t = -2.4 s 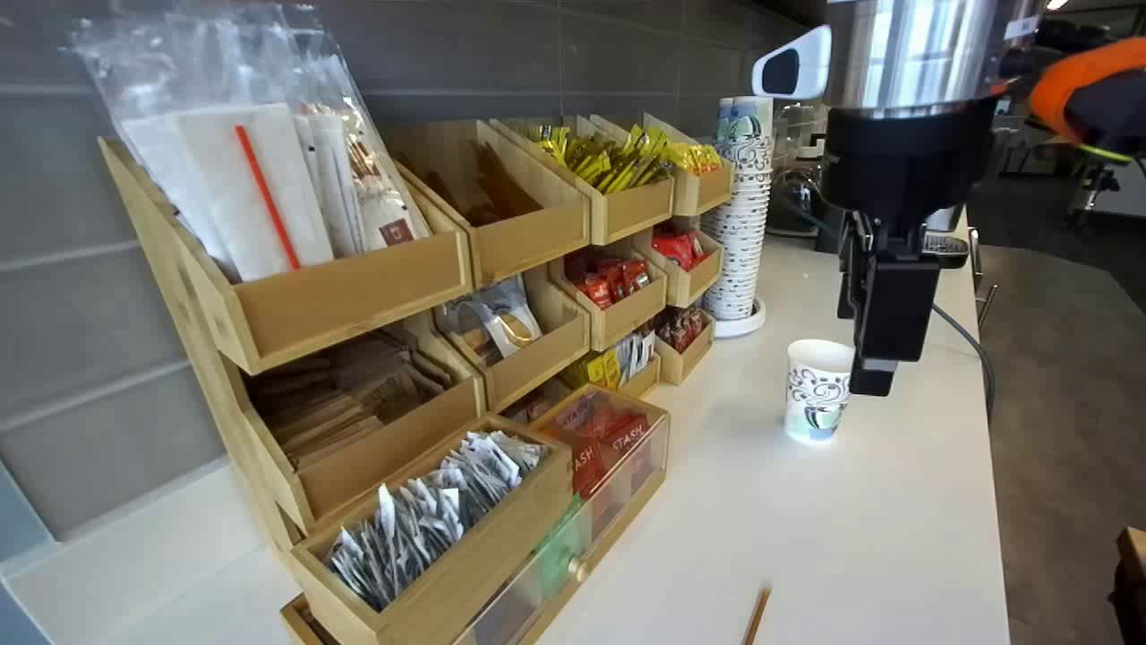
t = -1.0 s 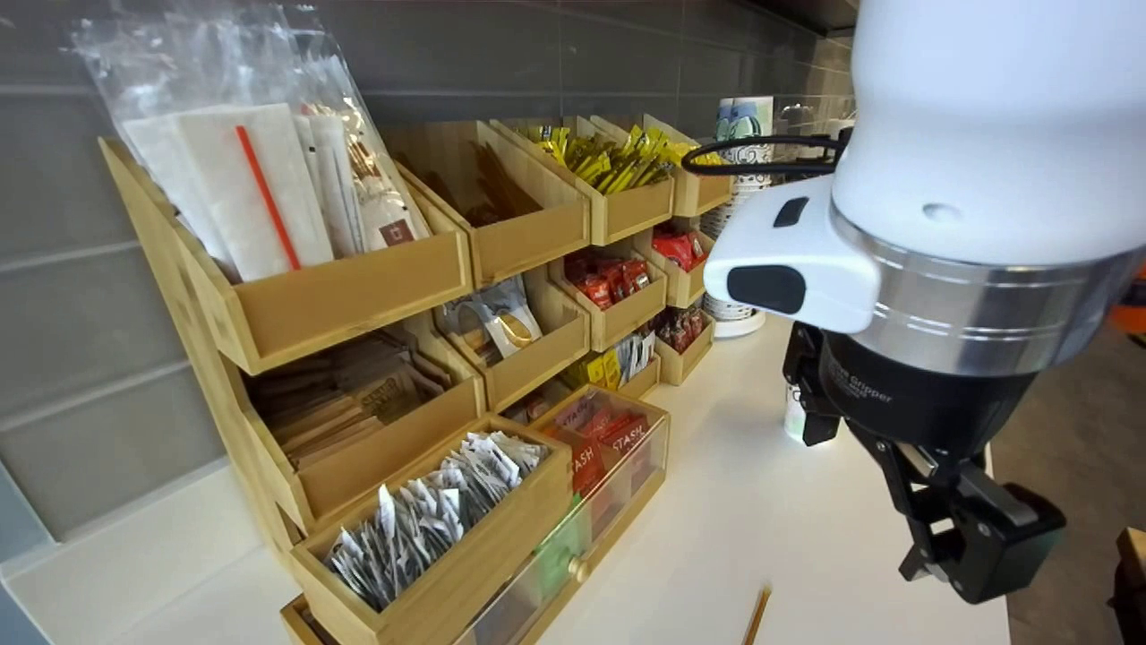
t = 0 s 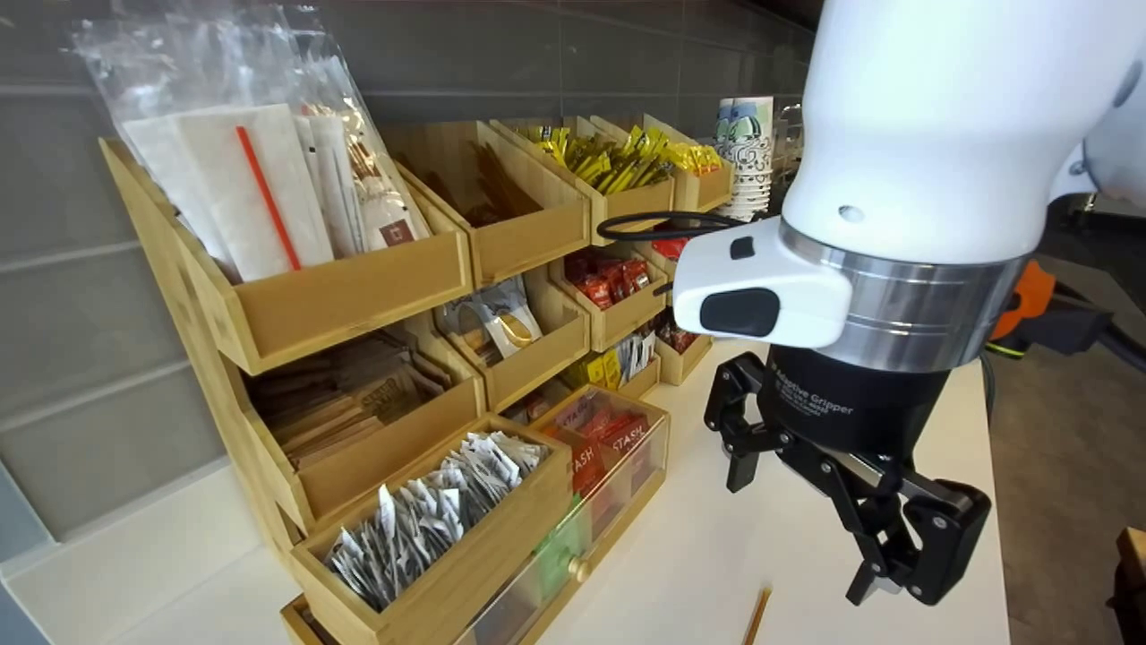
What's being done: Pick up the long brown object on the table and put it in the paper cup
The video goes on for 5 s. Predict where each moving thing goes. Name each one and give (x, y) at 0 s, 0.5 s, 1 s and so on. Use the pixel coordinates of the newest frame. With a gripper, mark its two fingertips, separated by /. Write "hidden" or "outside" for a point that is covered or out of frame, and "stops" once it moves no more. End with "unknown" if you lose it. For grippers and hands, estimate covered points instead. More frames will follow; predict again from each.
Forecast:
long brown wooden stir stick: (747, 643) (747, 643) (747, 643) hidden hidden hidden hidden hidden hidden (800, 536) (811, 536)
gripper: (742, 483)/(851, 582) (746, 565)/outside (746, 577)/outside outside outside outside outside outside outside (741, 588)/(744, 590) (764, 573)/(766, 575)

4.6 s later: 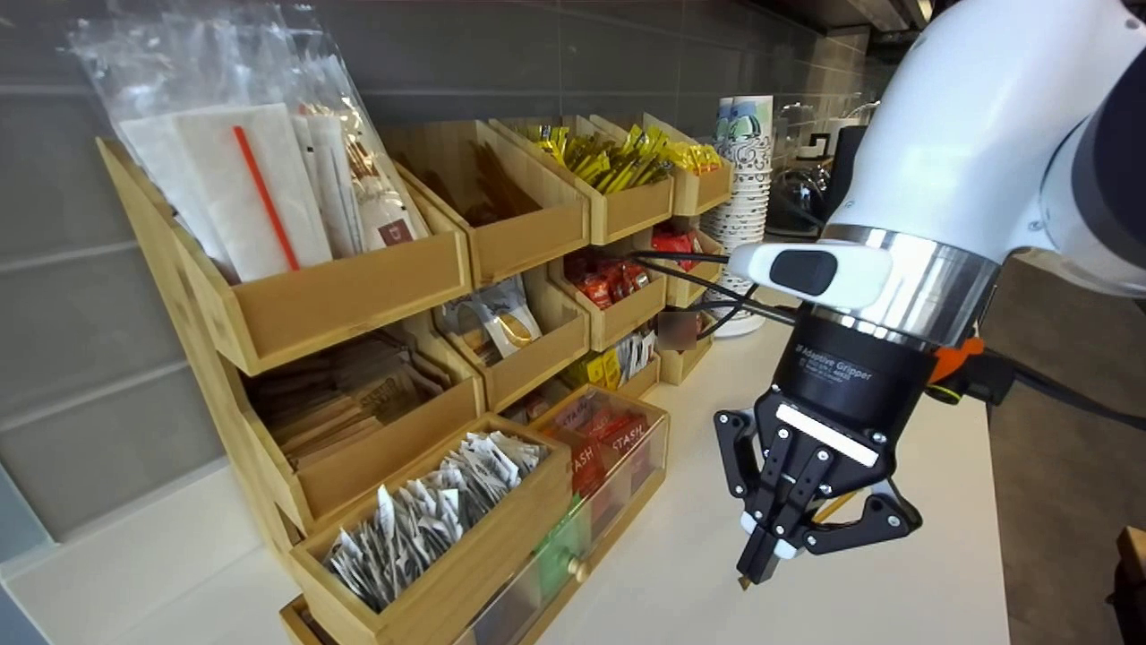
long brown wooden stir stick: (800, 536) (812, 514) (818, 405) (843, 307) (836, 292) (836, 288) (827, 306) (811, 312) (795, 324) (792, 337) (800, 350)
gripper: (753, 573)/(756, 575) (760, 562)/(763, 565) (769, 417)/(771, 419) (799, 290)/(801, 291) (802, 258)/(804, 259) (812, 243)/(814, 244) (808, 266)/(810, 267) (794, 267)/(795, 268) (767, 281)/(767, 282) (762, 287)/(763, 288) (756, 288)/(768, 296)

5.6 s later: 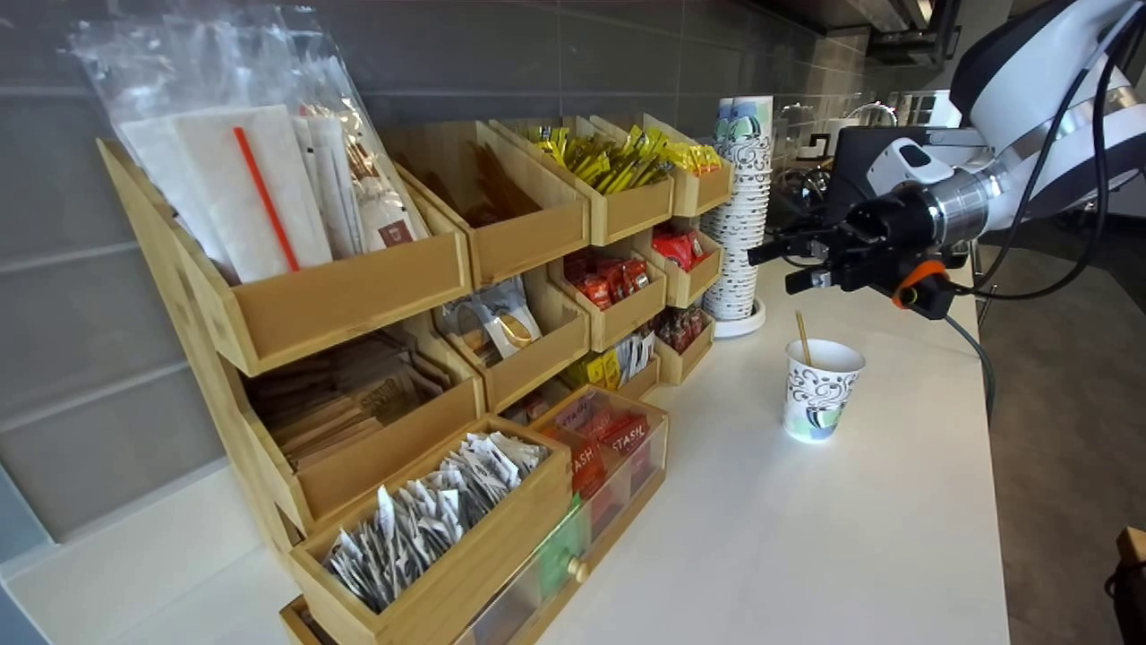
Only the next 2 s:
gripper: (754, 266)/(789, 291) (773, 268)/(810, 294) (804, 265)/(841, 288) (843, 276)/(880, 297) (870, 271)/(910, 291)

